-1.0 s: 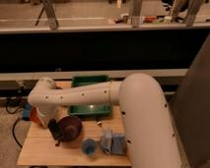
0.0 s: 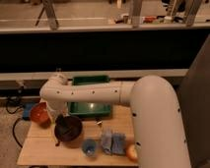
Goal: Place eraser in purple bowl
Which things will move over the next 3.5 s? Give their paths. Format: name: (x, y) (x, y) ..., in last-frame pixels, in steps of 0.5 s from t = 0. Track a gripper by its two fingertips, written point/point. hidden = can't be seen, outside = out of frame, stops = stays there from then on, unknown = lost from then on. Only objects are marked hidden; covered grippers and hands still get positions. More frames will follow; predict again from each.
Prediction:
robot's right gripper: (59, 119)/(55, 121) (62, 117)/(57, 120) (63, 116)/(56, 120) (62, 115)/(56, 120) (62, 115)/(56, 120) (64, 114)/(55, 121) (68, 111)/(50, 124) (69, 110)/(49, 124)

